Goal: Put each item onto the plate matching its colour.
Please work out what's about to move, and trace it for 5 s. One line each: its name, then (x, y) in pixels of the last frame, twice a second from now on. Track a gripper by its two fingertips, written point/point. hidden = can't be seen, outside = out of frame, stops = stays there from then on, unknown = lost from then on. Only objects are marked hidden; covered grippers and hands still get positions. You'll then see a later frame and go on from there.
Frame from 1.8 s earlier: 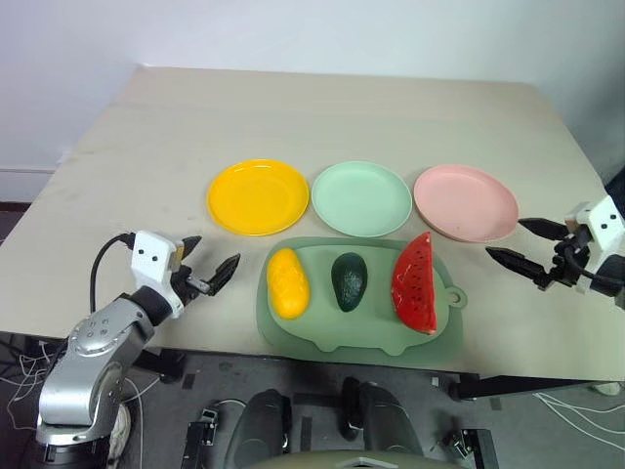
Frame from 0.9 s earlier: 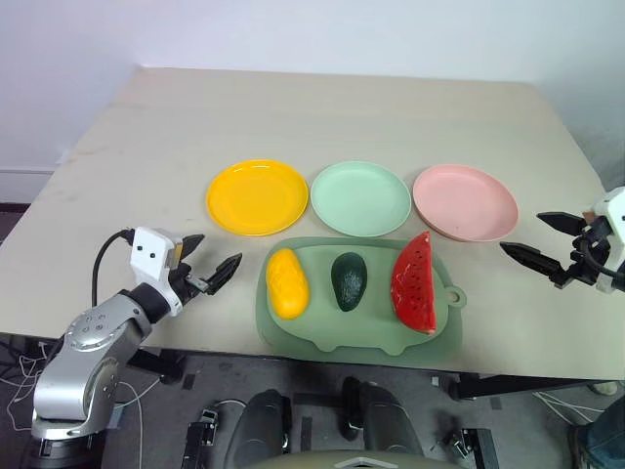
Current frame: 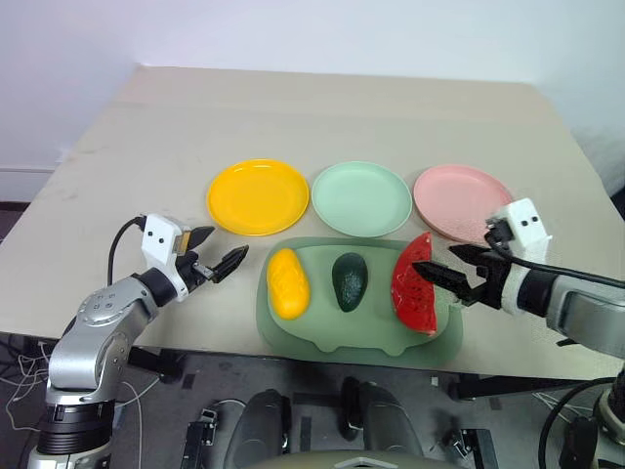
red watermelon slice: (414, 284) (435, 247) (457, 209) (476, 184) (482, 181) stops
dark green avocado: (349, 280) (349, 280) (349, 280) (349, 280) (349, 280) (349, 280) (347, 275) (310, 258) (278, 246) (272, 243) (272, 243)
yellow mango: (287, 284) (287, 284) (287, 284) (287, 284) (287, 284) (287, 284) (287, 284) (278, 285) (271, 286) stops
left gripper: (215, 227)/(249, 245) (213, 224)/(248, 243) (211, 222)/(248, 241) (207, 223)/(244, 241) (211, 222)/(247, 240) (216, 222)/(251, 241) (214, 225)/(250, 243) (210, 224)/(247, 243) (203, 220)/(240, 239) (181, 208)/(218, 229) (226, 206)/(238, 239)
right gripper: (448, 248)/(411, 264) (454, 218)/(429, 237) (459, 188)/(446, 210) (477, 170)/(467, 188) (424, 206)/(403, 228) (370, 242)/(342, 269) (356, 255)/(335, 284) (362, 215)/(350, 232) (358, 188)/(339, 209) (346, 187)/(320, 217) (349, 194)/(322, 222)

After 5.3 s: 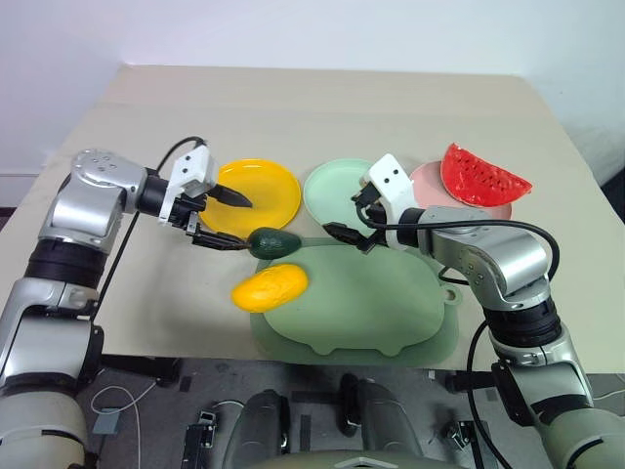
dark green avocado: (272, 243) (271, 248) (273, 239) (310, 212) (350, 191) (367, 196) (366, 183) (364, 178) stops
yellow mango: (270, 287) (270, 287) (270, 287) (270, 287) (270, 287) (270, 287) (271, 286) (277, 283) (277, 276) (265, 246) (252, 216)
left gripper: (253, 205)/(250, 245) (270, 229)/(263, 267) (270, 227)/(262, 256) (299, 198)/(298, 229) (325, 166)/(331, 199) (303, 148)/(304, 191) (287, 246)/(276, 294) (285, 265)/(278, 306) (279, 258)/(279, 295) (249, 218)/(261, 252) (218, 179)/(244, 209)
right gripper: (351, 198)/(322, 226) (375, 197)/(343, 220) (375, 199)/(343, 222) (413, 191)/(376, 211) (452, 183)/(411, 201) (453, 188)/(415, 207) (442, 192)/(406, 212) (434, 199)/(400, 222) (411, 222)/(381, 251) (417, 221)/(389, 251) (424, 220)/(397, 250)

